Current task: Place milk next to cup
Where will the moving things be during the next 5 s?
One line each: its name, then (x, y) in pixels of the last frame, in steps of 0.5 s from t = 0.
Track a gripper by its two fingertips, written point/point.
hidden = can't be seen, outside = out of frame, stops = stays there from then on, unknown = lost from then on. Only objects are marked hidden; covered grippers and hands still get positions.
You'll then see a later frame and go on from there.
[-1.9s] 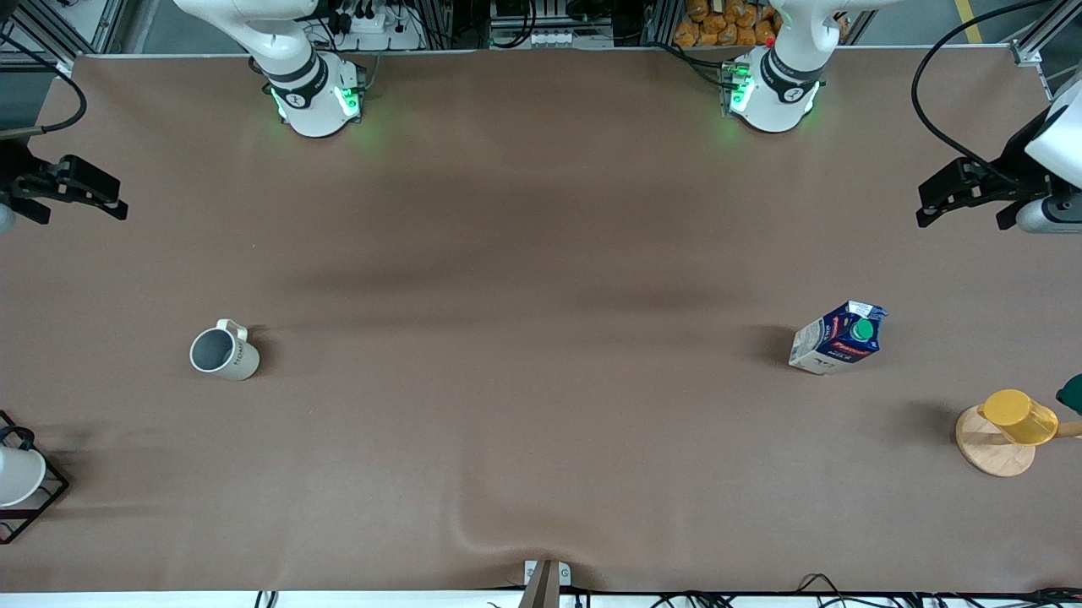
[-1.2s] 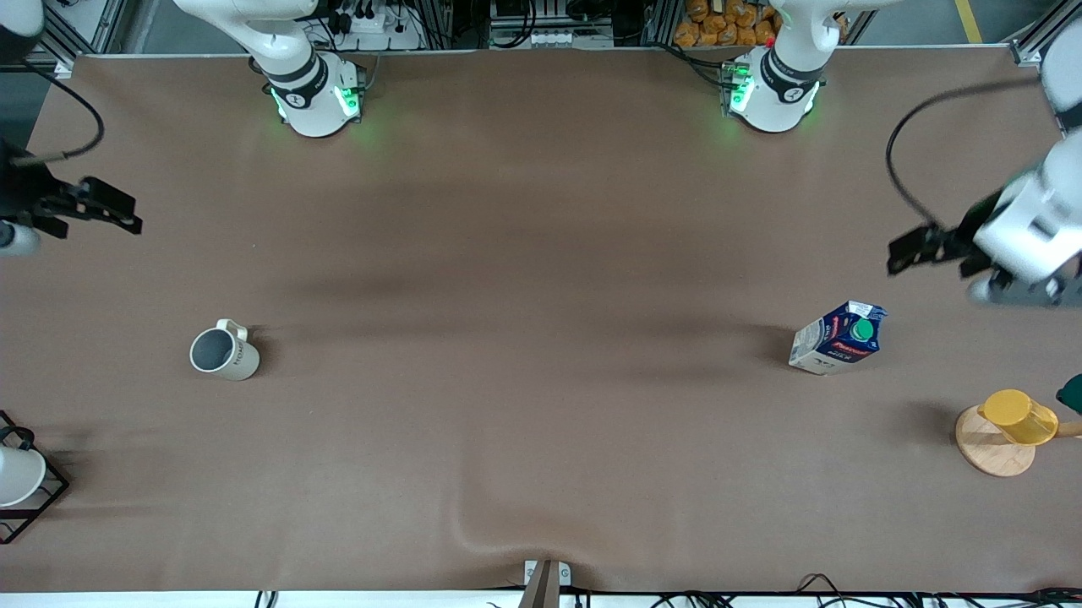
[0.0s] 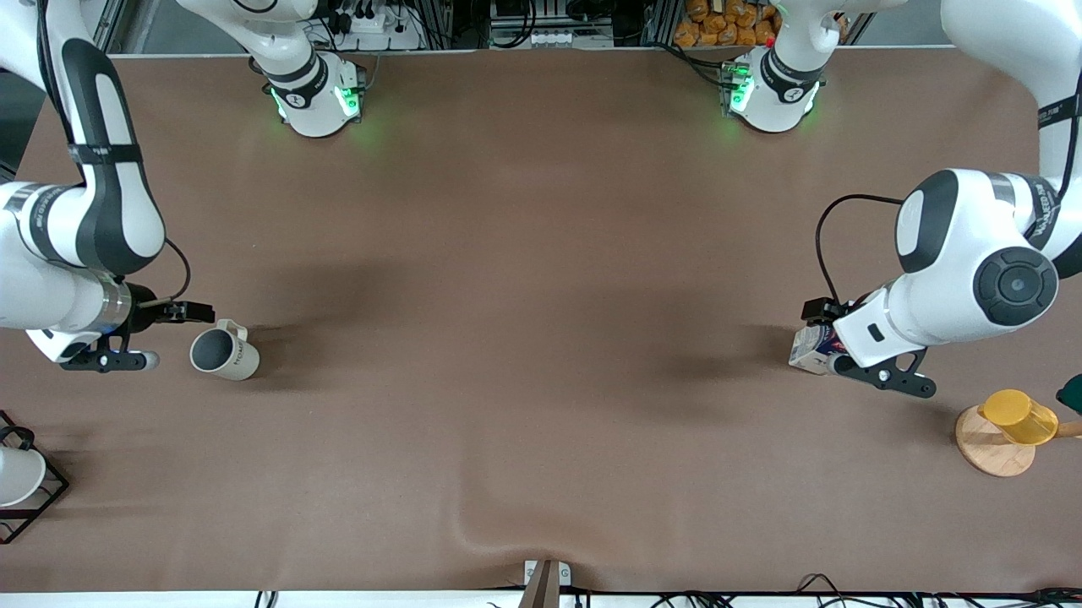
grey-white mug: (225, 351) (225, 351) (230, 349) (240, 344) (250, 339) (316, 333) (438, 304) (500, 317) (533, 322) (551, 324) (551, 324)
blue and white milk carton: (837, 338) (837, 338) (837, 338) (837, 338) (837, 338) (835, 339) (839, 350) (779, 324) (745, 305) (723, 291) (718, 285)
robot's left gripper: (812, 322)/(868, 337) (799, 323)/(854, 339) (822, 322)/(876, 338) (839, 319)/(893, 333) (833, 317)/(886, 332) (841, 322)/(870, 330) (850, 330)/(872, 336) (792, 301)/(815, 307) (747, 278)/(770, 283) (732, 266)/(754, 270) (728, 261)/(750, 264)
robot's right gripper: (160, 317)/(209, 316) (152, 337)/(199, 338) (172, 343)/(210, 343) (201, 348)/(204, 348) (222, 339)/(224, 339) (288, 327)/(290, 328) (417, 293)/(419, 294) (483, 304)/(485, 305) (531, 309)/(532, 310) (537, 309)/(538, 311) (530, 299)/(554, 319)

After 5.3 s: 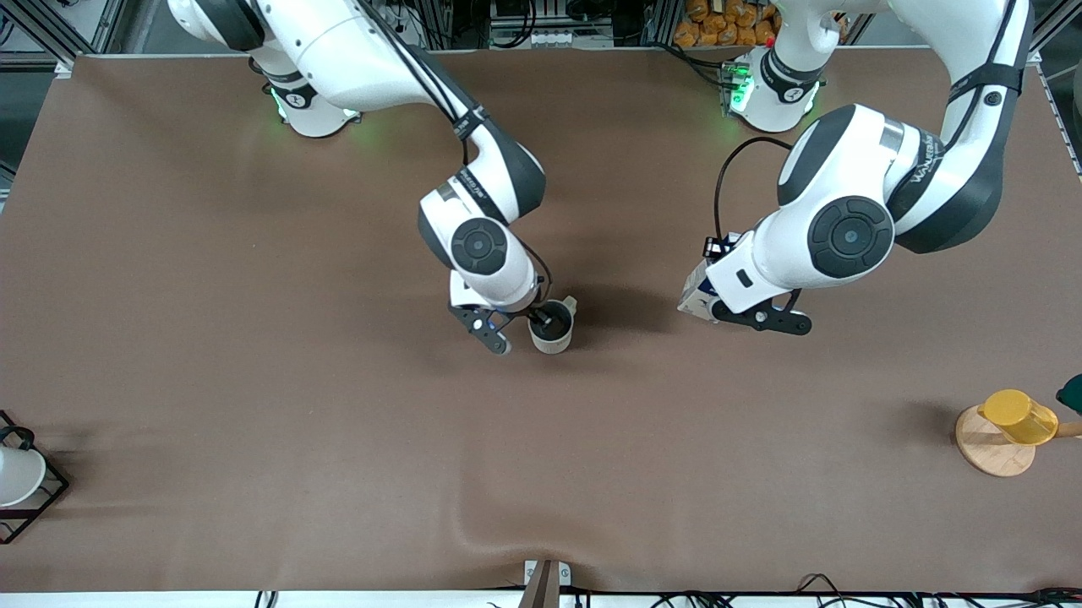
blue and white milk carton: (715, 282) (699, 272) (684, 262) (658, 256) (619, 256) (580, 255) (561, 262) (559, 268) stops
robot's left gripper: (723, 259)/(746, 263) (716, 255)/(738, 259) (692, 242)/(715, 244) (656, 226)/(678, 227) (617, 221)/(639, 220) (563, 229)/(583, 227) (553, 246)/(573, 244) (549, 252)/(568, 250) (540, 257)/(574, 253) (535, 238)/(587, 233) (641, 248)/(702, 235)
robot's right gripper: (513, 295)/(547, 325) (442, 302)/(485, 328) (336, 317)/(387, 329) (245, 349)/(297, 344) (177, 369)/(230, 358) (128, 327)/(185, 318) (84, 288)/(145, 279) (99, 271)/(161, 265) (37, 276)/(108, 271) (43, 278)/(115, 272) (29, 278)/(103, 272)

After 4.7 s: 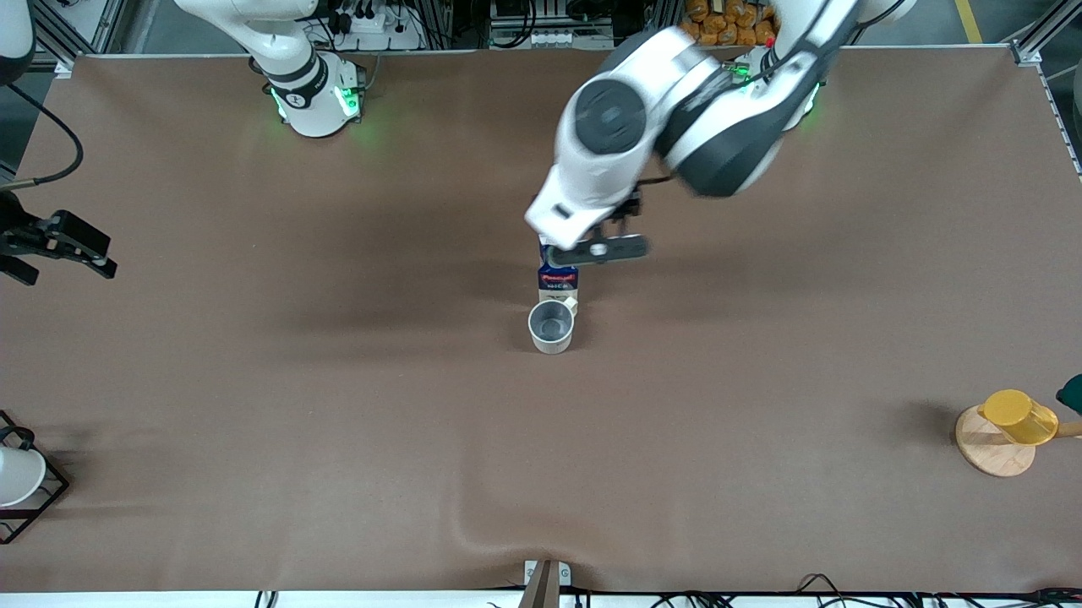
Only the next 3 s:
robot's left gripper: (553, 225)/(610, 219) (705, 268)/(768, 254) (829, 269)/(898, 261) (893, 235)/(969, 233) (904, 217)/(980, 214) (912, 212)/(987, 209) (920, 212)/(996, 207)
robot's right gripper: (38, 279)/(111, 272) (25, 278)/(100, 272) (22, 268)/(98, 262) (32, 256)/(105, 250) stops

